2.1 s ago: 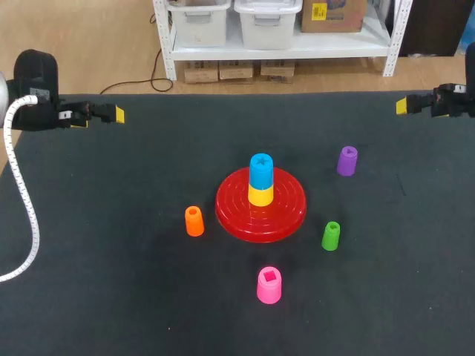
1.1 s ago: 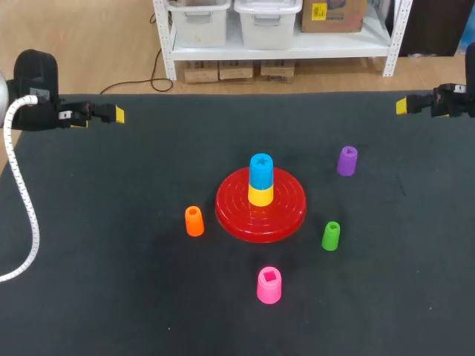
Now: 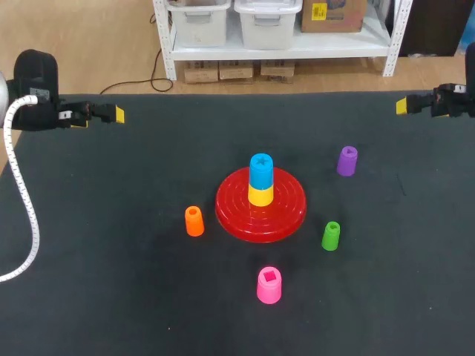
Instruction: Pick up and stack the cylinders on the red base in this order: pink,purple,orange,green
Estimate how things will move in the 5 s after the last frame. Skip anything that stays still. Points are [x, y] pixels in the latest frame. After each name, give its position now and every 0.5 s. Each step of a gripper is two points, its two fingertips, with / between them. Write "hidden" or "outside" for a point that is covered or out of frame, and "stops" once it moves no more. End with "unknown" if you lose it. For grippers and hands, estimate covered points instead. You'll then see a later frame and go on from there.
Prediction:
robot's left gripper: [87, 123]/[121, 119] [96, 114]/[126, 126] [90, 110]/[104, 138] [110, 126]/[99, 164] [125, 141]/[96, 179] [130, 134]/[112, 170] [129, 131]/[117, 171] [132, 131]/[119, 172] stops
robot's right gripper: [400, 110]/[432, 112] [400, 110]/[432, 112] [400, 109]/[432, 112] [400, 109]/[432, 112] [400, 109]/[432, 112] [400, 109]/[432, 112] [400, 109]/[432, 112] [400, 109]/[432, 112] [400, 109]/[432, 112] [387, 118]/[419, 112] [381, 138]/[415, 123]

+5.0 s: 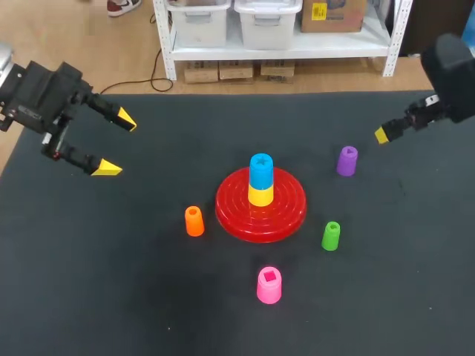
robot's right gripper: [381, 138]/[415, 123] [381, 139]/[419, 123] [357, 158]/[398, 134] [331, 195]/[364, 165] [306, 227]/[337, 190] [287, 247]/[316, 209] [271, 263]/[302, 225] [272, 290]/[300, 247] [264, 303]/[289, 257] [262, 302]/[286, 258] [259, 300]/[282, 256]

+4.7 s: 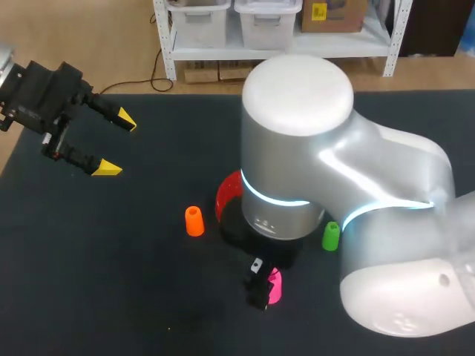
pink cylinder: [269, 286] [269, 286] [270, 285] [271, 284] [272, 283] [274, 274] [285, 233] [295, 193] [285, 158] [276, 151] [266, 153]
robot's right gripper: [262, 302]/[286, 258] [259, 300]/[282, 257] [261, 299]/[285, 257] [263, 299]/[288, 258] [267, 291]/[284, 265] [271, 285]/[282, 268] [283, 248]/[295, 231] [293, 199]/[305, 181] [282, 161]/[293, 143] [279, 152]/[288, 134] [266, 159]/[274, 142]

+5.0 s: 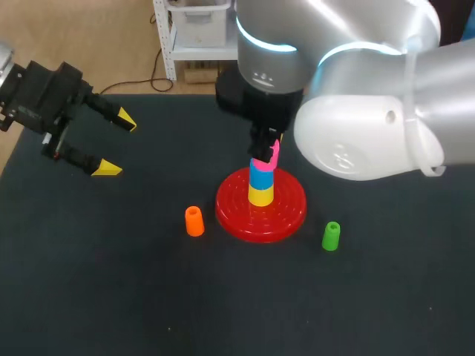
pink cylinder: [266, 153] [263, 143] [262, 145] [260, 148] [261, 151] stops
robot's right gripper: [266, 159]/[274, 142] [263, 148]/[271, 131] [262, 150]/[270, 133] [261, 152]/[268, 136] [261, 157]/[269, 141] [262, 159]/[270, 143] [261, 160]/[269, 145] [261, 160]/[269, 145] [256, 166]/[272, 140] [254, 171]/[275, 136] [253, 155]/[277, 120]

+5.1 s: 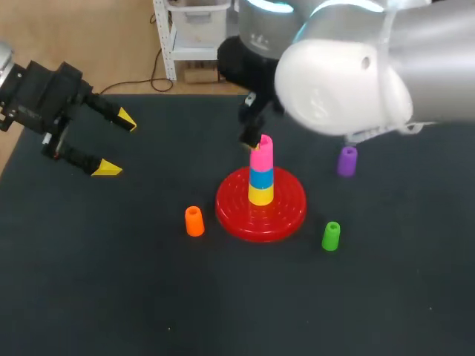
robot's right gripper: [254, 147]/[279, 113] [293, 118]/[320, 85] [317, 119]/[348, 92] [330, 139]/[362, 113] [337, 144]/[368, 121] [343, 154]/[374, 133] [338, 163]/[368, 143] [338, 168]/[368, 149] [341, 170]/[368, 154] [348, 164]/[359, 157] [347, 165]/[358, 158]

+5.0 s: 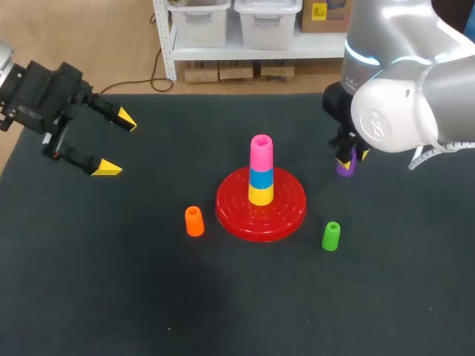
purple cylinder: [346, 162] [345, 150] [345, 136] [344, 112] [332, 100] [314, 98] [299, 102] [289, 109] [275, 119] [267, 125] [264, 128]
robot's right gripper: [347, 165]/[358, 158] [346, 159]/[357, 152] [348, 141]/[359, 133] [348, 115]/[359, 106] [336, 104]/[346, 92] [321, 97]/[329, 85] [305, 111]/[312, 98] [297, 112]/[302, 98] [282, 125]/[286, 111] [274, 127]/[277, 113] [272, 131]/[276, 117]

